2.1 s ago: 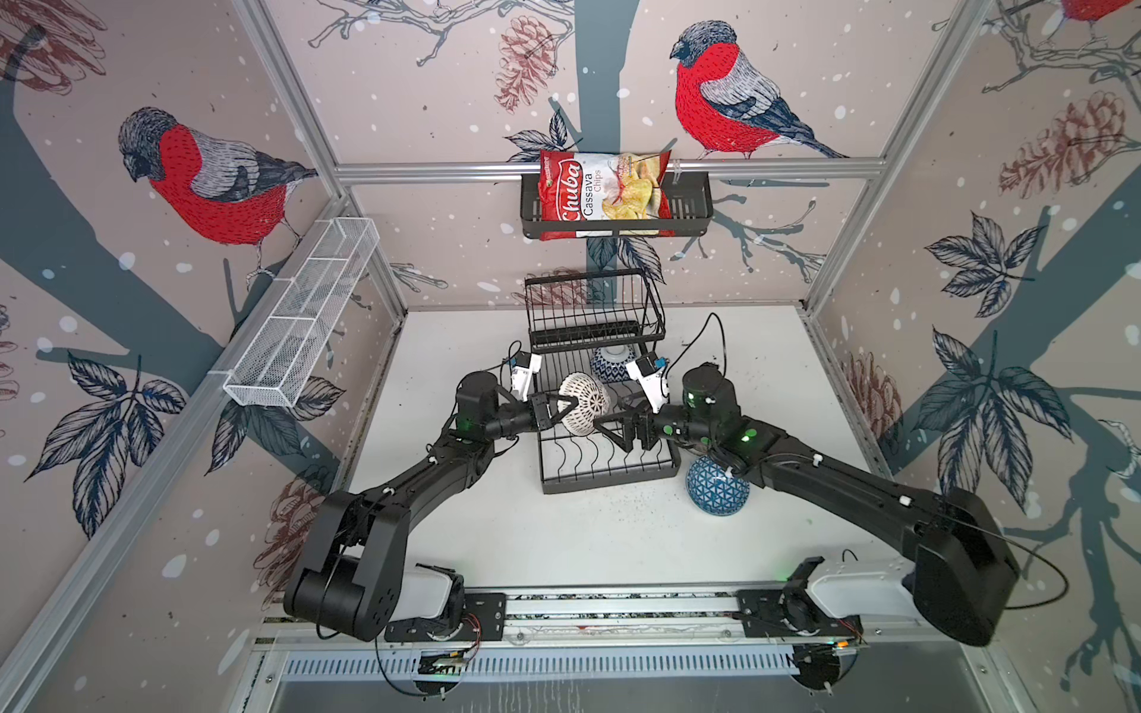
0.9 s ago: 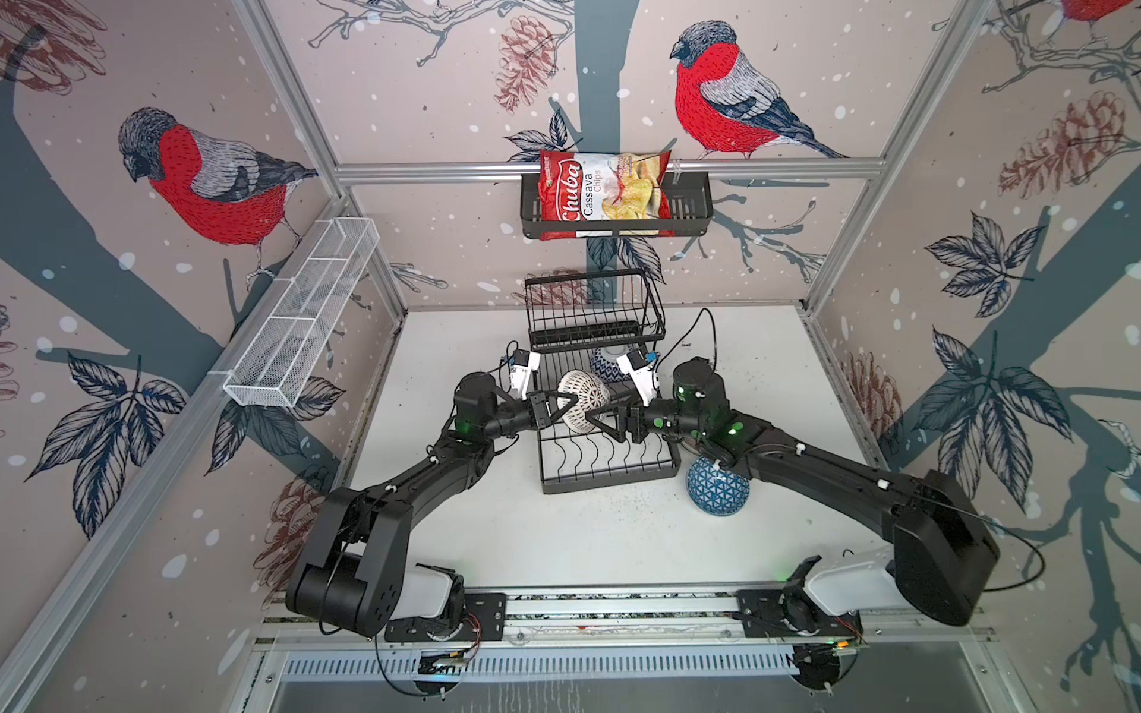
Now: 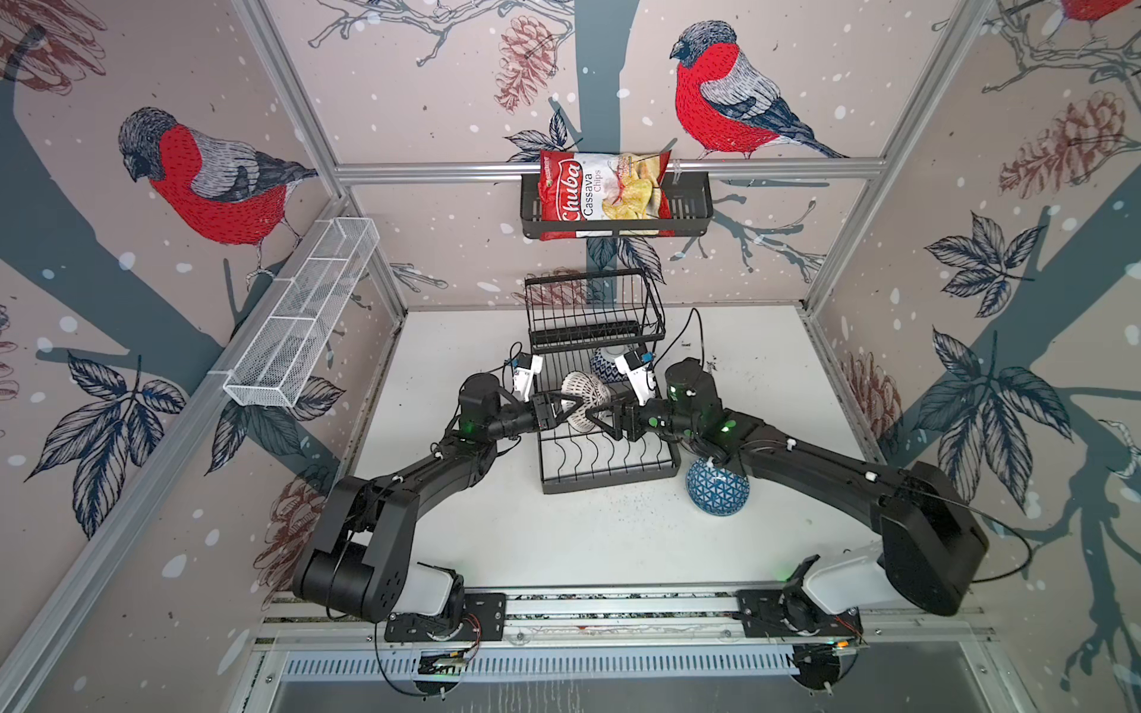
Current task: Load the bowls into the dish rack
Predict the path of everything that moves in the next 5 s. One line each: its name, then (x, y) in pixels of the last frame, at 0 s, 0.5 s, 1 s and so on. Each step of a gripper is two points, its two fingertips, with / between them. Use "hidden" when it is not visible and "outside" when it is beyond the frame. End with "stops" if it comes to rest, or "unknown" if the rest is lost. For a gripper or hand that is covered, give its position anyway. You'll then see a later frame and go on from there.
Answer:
white patterned bowl: (583, 399) (587, 392) (592, 387) (590, 383) (583, 380) (573, 375) (568, 373) stops
robot's left gripper: (574, 403)/(582, 401) (556, 399)/(576, 397) (523, 410)/(552, 406) (509, 423)/(541, 418) stops
robot's right gripper: (587, 413)/(604, 402) (587, 406)/(607, 396) (588, 401)/(610, 390) (583, 400)/(608, 386) (574, 399)/(596, 380) (572, 392)/(592, 371) (570, 386)/(587, 365) (569, 384)/(583, 362) (568, 381)/(580, 360) stops

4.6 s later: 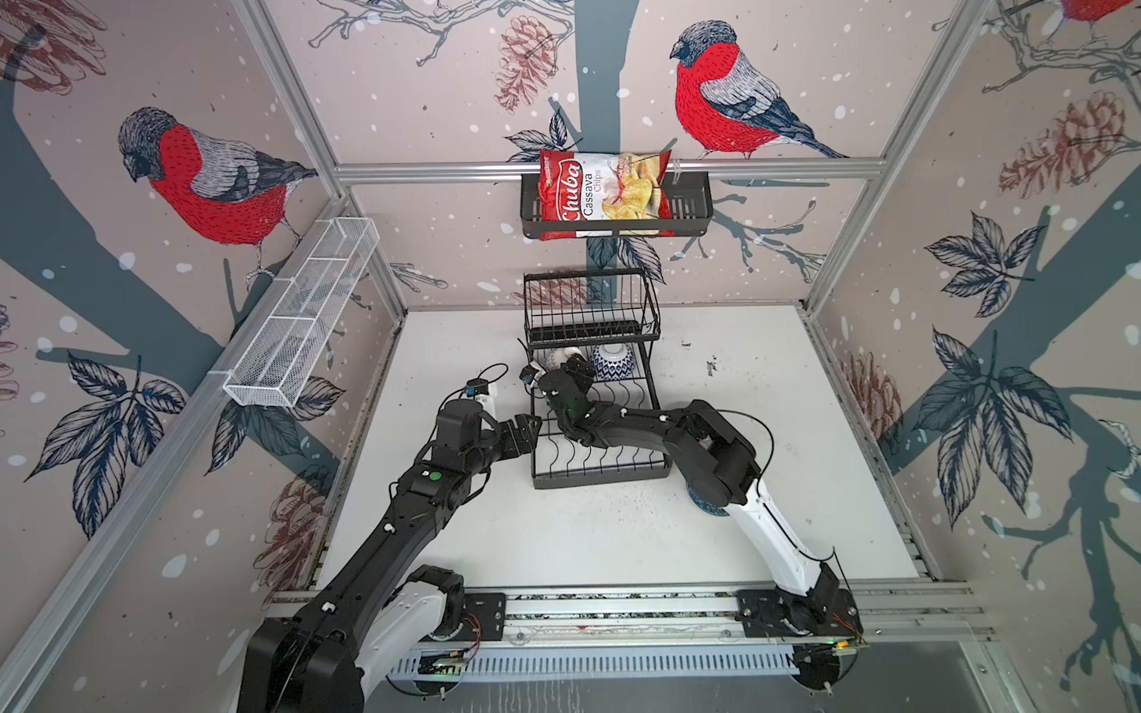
robot's left gripper: (508, 427)/(540, 420) (508, 428)/(540, 421) (507, 428)/(539, 421) (505, 429)/(538, 422) (505, 430)/(537, 422) (506, 431)/(541, 422) (511, 427)/(545, 418) (532, 421)/(567, 417) (576, 413)/(612, 415) (637, 405)/(671, 414) (666, 410)/(688, 418)
robot's right gripper: (563, 382)/(576, 356) (559, 383)/(577, 352) (555, 386)/(574, 356) (554, 384)/(578, 354) (558, 388)/(588, 360) (561, 401)/(596, 376) (571, 412)/(610, 391) (601, 396)/(645, 383) (657, 388)/(705, 388) (715, 385)/(764, 398) (748, 382)/(797, 402)

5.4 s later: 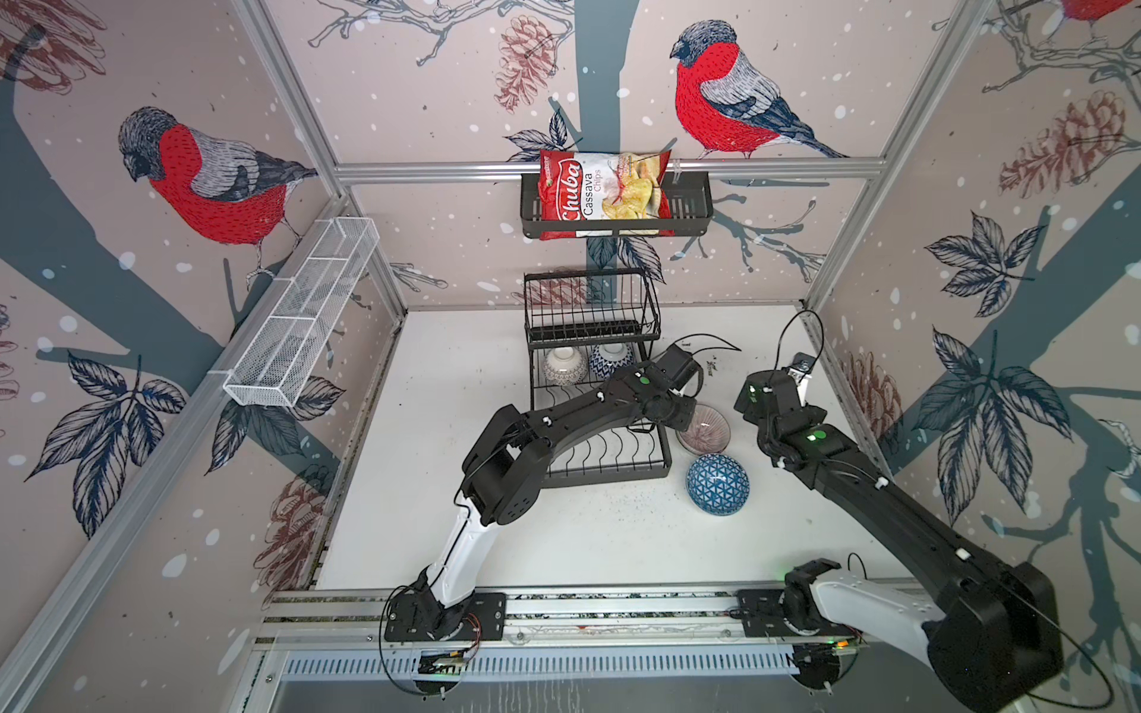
pink bowl: (702, 430) (702, 430) (702, 430) (702, 430) (705, 425) (702, 417) (681, 406) (649, 408) (633, 414) (618, 416) (603, 415)
robot's left gripper: (673, 412)/(691, 418) (674, 414)/(686, 419) (677, 418)/(684, 421) (679, 417)/(682, 417) (681, 414)/(683, 415) (683, 407)/(685, 407) (657, 394)/(659, 395) (626, 400)/(628, 400) (611, 406)/(613, 406) (597, 408)/(599, 409) (575, 409)/(588, 410)
robot's right gripper: (755, 388)/(804, 407) (766, 393)/(815, 415) (766, 392)/(814, 415) (762, 392)/(810, 414) (756, 390)/(804, 410) (736, 390)/(783, 406) (697, 390)/(738, 395) (667, 399)/(696, 399) (651, 409)/(671, 407) (639, 406)/(645, 405) (622, 410)/(625, 409)

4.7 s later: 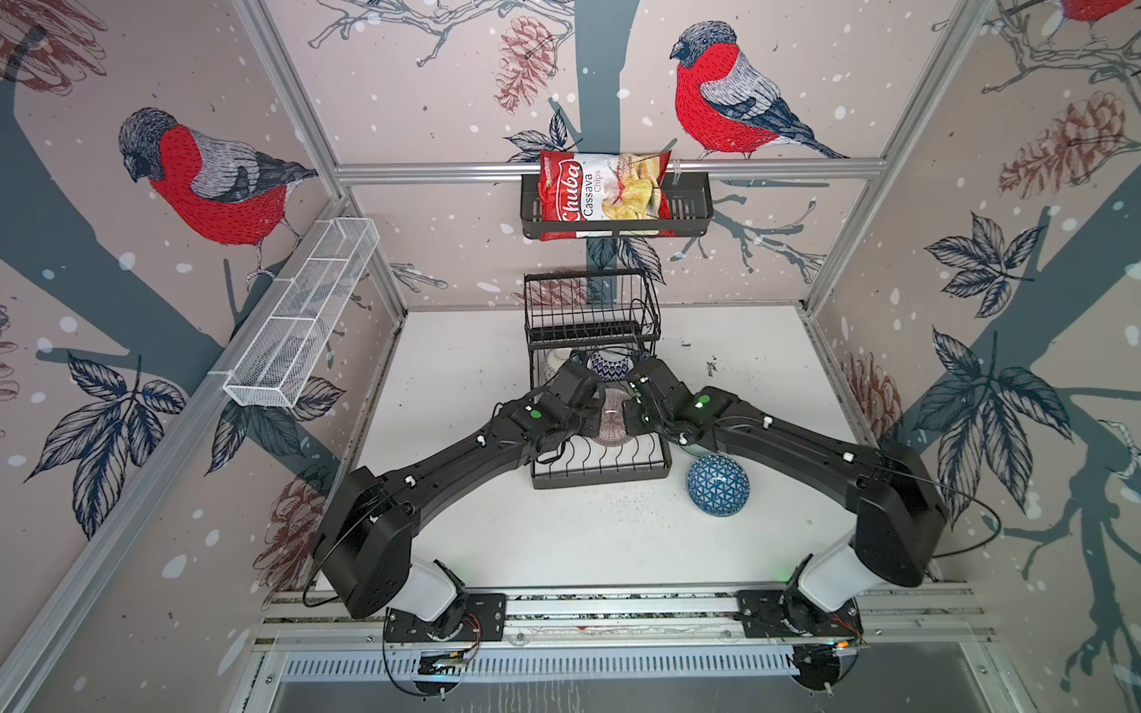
pink bowl: (611, 417) (597, 414) (581, 408) hidden hidden hidden hidden hidden (619, 377) stops
robot's left gripper: (588, 408)/(590, 409) (557, 406)/(585, 407) (518, 412)/(559, 407) (502, 412)/(542, 402) (498, 414)/(538, 403) (495, 416)/(535, 404) stops
robot's right gripper: (632, 409)/(634, 408) (622, 407)/(625, 407) (619, 394)/(622, 393) (625, 385)/(628, 384) (637, 378)/(640, 378) stops

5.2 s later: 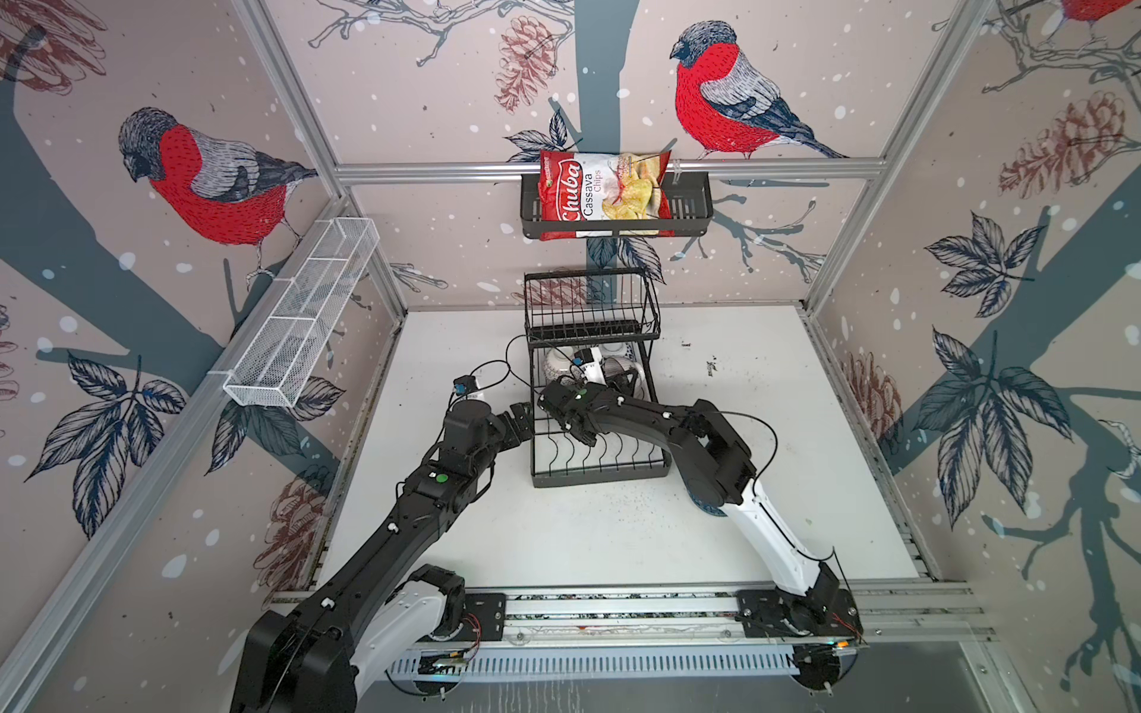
robot's left gripper: (490, 419)/(529, 406) (490, 419)/(528, 406) (490, 420)/(528, 407) (490, 420)/(529, 407) (491, 419)/(529, 406) (491, 424)/(530, 411) (500, 434)/(538, 423) (518, 458)/(557, 451) (522, 460)/(560, 452) (526, 461)/(563, 454) (534, 456)/(570, 450)
robot's right gripper: (632, 374)/(633, 373) (626, 376)/(630, 374) (621, 381)/(632, 376) (615, 385)/(638, 374) (610, 388)/(641, 375) (599, 397)/(636, 383) (599, 406)/(639, 392) (632, 398)/(675, 392) (692, 397)/(728, 404) (708, 421)/(739, 430) (715, 431)/(735, 437)

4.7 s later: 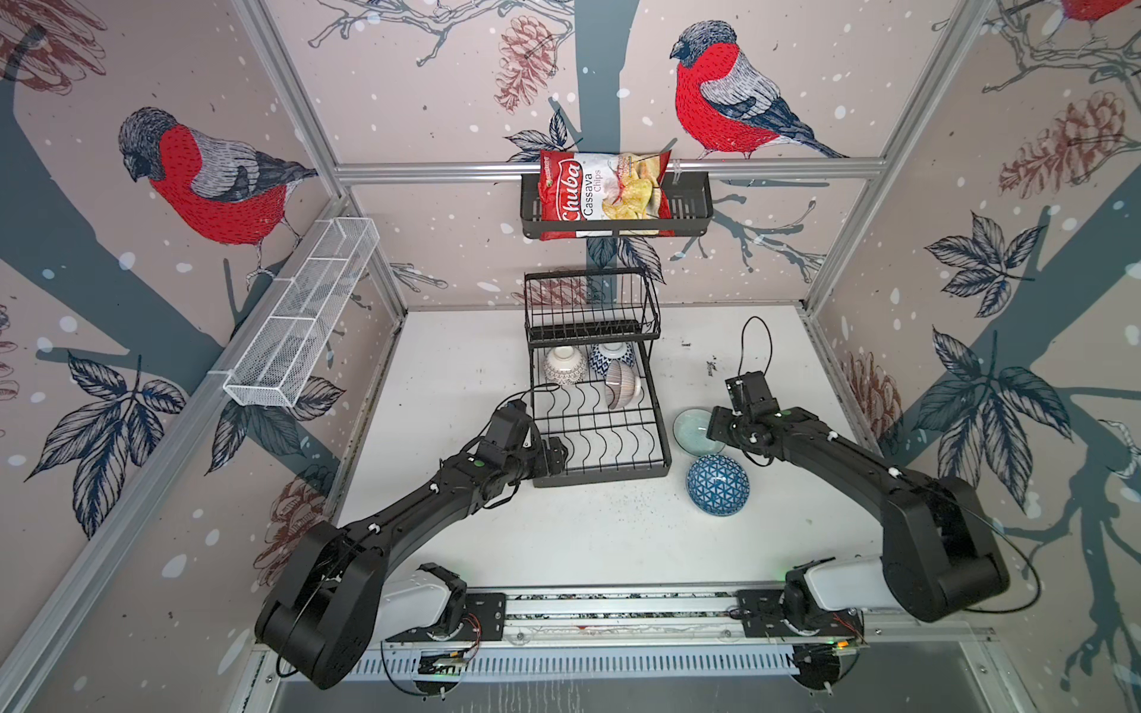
pale green bowl: (701, 431) (701, 426) (701, 420) (694, 411) (673, 396) (646, 386) (595, 397) hidden hidden hidden (595, 380)
robot's left gripper: (530, 459)/(567, 452) (535, 456)/(571, 450) (543, 456)/(579, 450) (546, 455)/(582, 450) (547, 455)/(583, 450) (556, 454)/(592, 450) (557, 445)/(594, 442) (536, 445)/(574, 441) (508, 449)/(546, 439) stops
robot's right gripper: (711, 426)/(740, 435) (718, 431)/(730, 435) (722, 427)/(725, 428) (731, 415)/(734, 416) (721, 389)/(725, 389) (676, 386)/(679, 386) (636, 383)/(639, 382) (627, 379)/(629, 378) (616, 378)/(618, 377) stops

